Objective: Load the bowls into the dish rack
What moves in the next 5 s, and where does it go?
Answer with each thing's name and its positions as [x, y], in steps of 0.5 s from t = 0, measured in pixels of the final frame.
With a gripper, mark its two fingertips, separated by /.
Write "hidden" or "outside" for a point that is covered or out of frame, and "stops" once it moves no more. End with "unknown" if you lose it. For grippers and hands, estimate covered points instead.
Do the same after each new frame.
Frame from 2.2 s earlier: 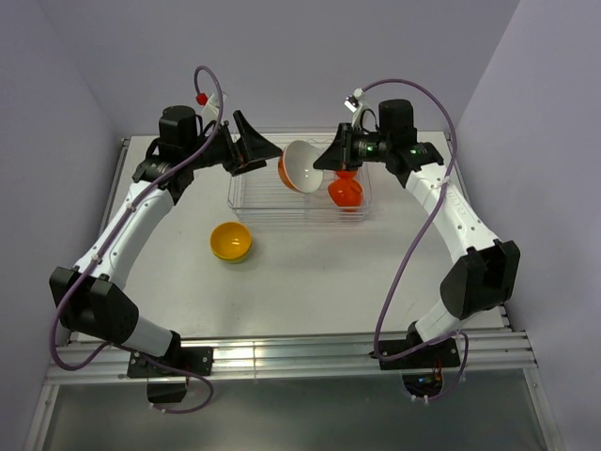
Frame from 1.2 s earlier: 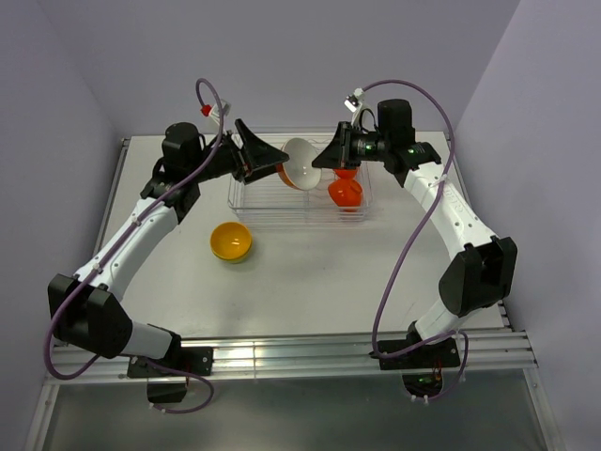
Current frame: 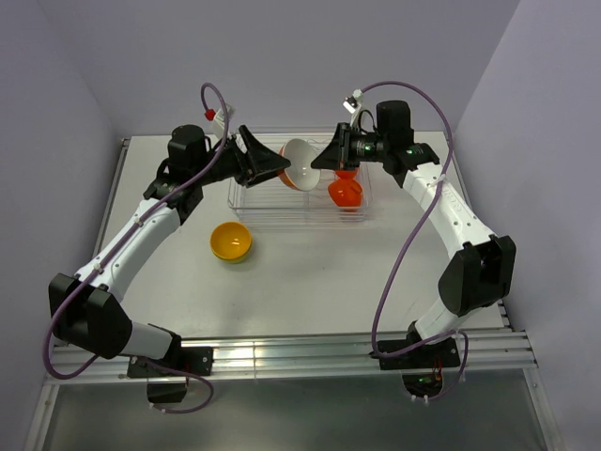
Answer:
orange bowl with white interior: [299, 165] [298, 167] [296, 171] [285, 166] [265, 148] [256, 156] [261, 160] [255, 158] [256, 158] [258, 161] [259, 165]
robot's left gripper: [280, 172]/[290, 162] [279, 173]/[289, 164] [278, 176]/[288, 168] [269, 174]/[282, 166] [250, 146]/[269, 144] [248, 150]/[270, 152] [252, 155]/[272, 161] [250, 158]/[267, 167] [253, 156]/[269, 166] [252, 155]/[274, 170] [256, 157]/[279, 172]
robot's right gripper: [311, 164]/[312, 164] [311, 167]/[312, 167] [306, 169]/[315, 169] [304, 167]/[320, 167] [323, 164]/[343, 163] [334, 171]/[355, 171] stops

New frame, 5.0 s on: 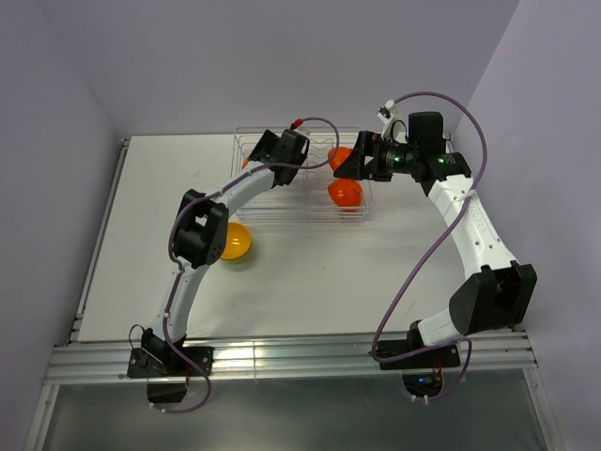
yellow bowl: [231, 241] [231, 241] [231, 241] [231, 241] [231, 241] [231, 241] [231, 241] [231, 241] [231, 240] [232, 236] [246, 207]
robot's left gripper: [255, 157]/[279, 172] [249, 154]/[274, 168] [248, 151]/[273, 164] [236, 93]/[269, 101] [150, 178]/[179, 177] [187, 235]/[206, 238] [202, 234]/[217, 237] [209, 230]/[217, 232] [214, 231]/[218, 232] [216, 228]/[216, 228] [229, 202]/[229, 202]
robot's right gripper: [335, 173]/[355, 174] [335, 173]/[355, 174] [336, 173]/[355, 174] [339, 184]/[356, 179] [264, 252]/[273, 236] [274, 262]/[283, 245] [294, 238]/[306, 223] [297, 237]/[310, 222] [298, 237]/[311, 222] [298, 237]/[313, 220] [299, 205]/[321, 191]

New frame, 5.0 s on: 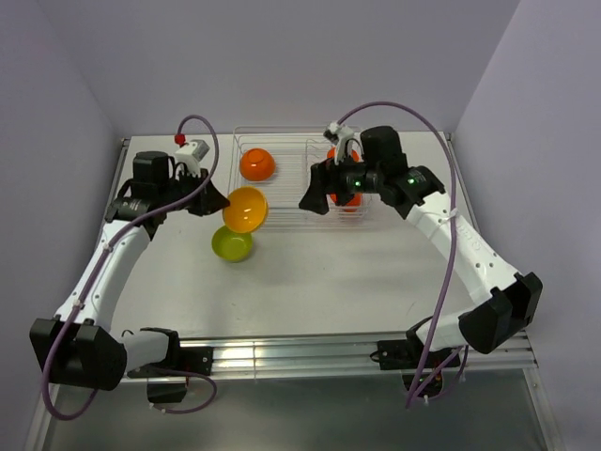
yellow bowl: [245, 210] [259, 159] [262, 152] [264, 154] [267, 157] [269, 158] [270, 160] [270, 160] [271, 163] [271, 164] [281, 162]
robot's left gripper: [229, 201]/[229, 201] [242, 159]/[242, 159] [245, 151]/[245, 151] [250, 158]/[250, 158] [253, 160]/[253, 160] [254, 160]/[254, 160] [255, 162]/[255, 162] [255, 162]/[255, 162] [256, 165]/[256, 165] [254, 167]/[258, 164] [247, 172]/[259, 165]
robot's right gripper: [299, 205]/[320, 191] [297, 162]/[313, 164] [290, 153]/[304, 166] [279, 158]/[294, 169] [275, 167]/[290, 174] [274, 164]/[291, 170] [270, 163]/[287, 168] [273, 164]/[286, 168] [272, 164]/[287, 169] [273, 166]/[288, 171] [281, 162]/[298, 167]

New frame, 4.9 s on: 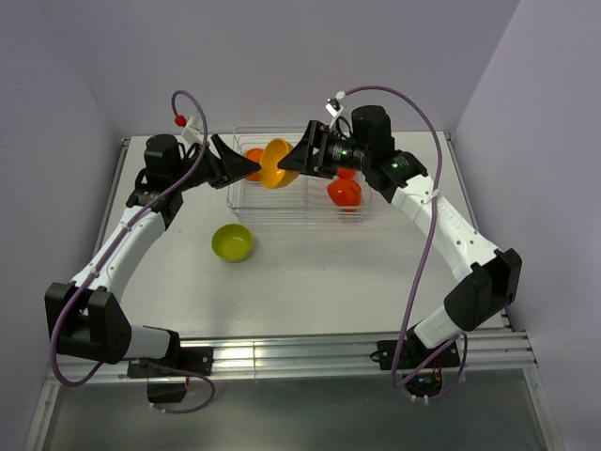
yellow bowl: [279, 163] [290, 153] [296, 170] [294, 177] [292, 176] [288, 179] [278, 185] [275, 183] stops
robot's left gripper: [250, 171]/[260, 165] [219, 166]/[234, 155] [210, 173]/[229, 164] [209, 174]/[228, 165] [203, 173]/[222, 164] stops
robot's right gripper: [279, 163]/[295, 168] [286, 156]/[306, 156] [281, 178]/[302, 168] [281, 184]/[298, 167] [286, 184]/[300, 166] [282, 187]/[296, 169] [274, 194]/[287, 175] [270, 194]/[283, 175] [268, 192]/[282, 174] [268, 192]/[282, 174] [265, 197]/[283, 176]

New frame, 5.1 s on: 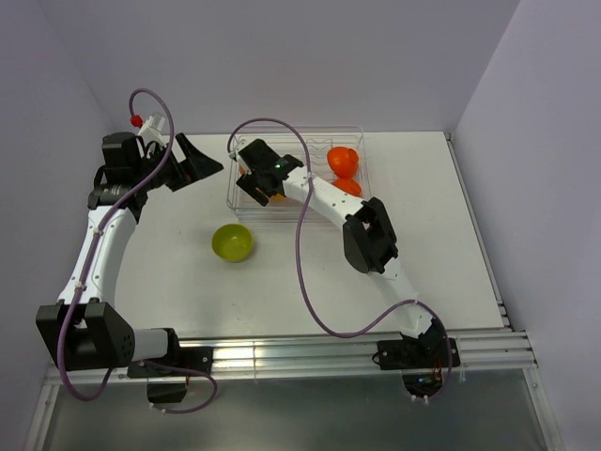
yellow bowl: [272, 186] [271, 192] [269, 197] [269, 198] [268, 198] [264, 198] [263, 198] [263, 198] [262, 199] [256, 203] [254, 203]
robot's left gripper: [202, 175]/[221, 165] [202, 175]/[221, 165] [202, 174]/[221, 165] [202, 174]/[221, 165] [199, 176]/[219, 167] [199, 177]/[219, 169] [200, 178]/[219, 170] [200, 178]/[220, 170] [200, 180]/[220, 172] [200, 180]/[220, 172] [188, 193]/[211, 189]
robot's right gripper: [265, 197]/[283, 176] [259, 200]/[279, 179] [257, 186]/[274, 176] [288, 166]/[292, 164] [284, 195]/[288, 193] [275, 202]/[281, 199] [270, 201]/[275, 197] [273, 173]/[278, 171] [264, 190]/[269, 188] [254, 197]/[262, 193] [255, 175]/[277, 166]

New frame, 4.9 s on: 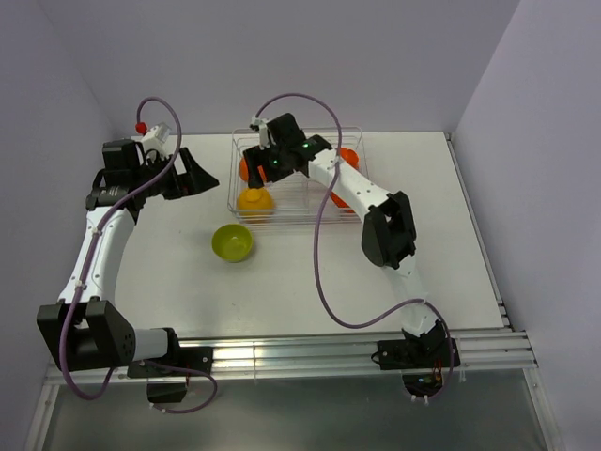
green bowl: [232, 242] [232, 242] [232, 243] [230, 242] [230, 226] [237, 185] [244, 164] [247, 166] [248, 168] [251, 167] [262, 160]
robot's left gripper: [195, 186]/[217, 181] [188, 231]/[210, 232] [203, 240]/[219, 241] [212, 244]/[217, 244] [219, 213]/[219, 213] [227, 168]/[227, 168] [236, 163]/[236, 163] [240, 165]/[240, 164] [241, 167]/[241, 167] [239, 173]/[244, 170] [223, 173]/[238, 165]
robot's right gripper: [250, 186]/[270, 177] [293, 153]/[319, 144] [325, 172]/[351, 167] [328, 189]/[352, 186] [319, 172]/[337, 171] [281, 151]/[296, 150] [251, 169]/[271, 170] [244, 171]/[264, 171] [247, 172]/[261, 171] [248, 173]/[263, 171] [259, 161]/[278, 156]

